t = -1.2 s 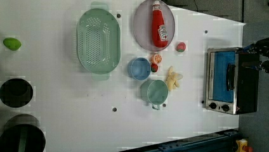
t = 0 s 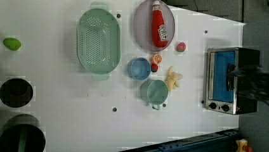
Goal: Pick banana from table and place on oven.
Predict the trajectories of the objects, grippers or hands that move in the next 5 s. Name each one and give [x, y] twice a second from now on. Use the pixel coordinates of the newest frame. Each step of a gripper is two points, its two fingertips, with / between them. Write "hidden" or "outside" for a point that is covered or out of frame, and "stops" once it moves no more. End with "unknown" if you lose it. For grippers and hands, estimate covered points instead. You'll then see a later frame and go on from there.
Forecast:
peeled toy banana: [173, 79] [173, 79] [173, 79] [173, 80] [172, 81] [178, 80] [198, 81] [252, 73] [263, 75] [261, 84] [259, 88]
black robot gripper: [229, 74]/[240, 94] [190, 73]/[201, 87] [179, 75]/[189, 88] [172, 79]/[180, 90] [167, 81]/[173, 88] [173, 80]/[178, 84] [194, 79]/[201, 85] [249, 72]/[256, 79] [261, 73]/[267, 80] [258, 83]/[264, 89] [259, 87]/[265, 95]

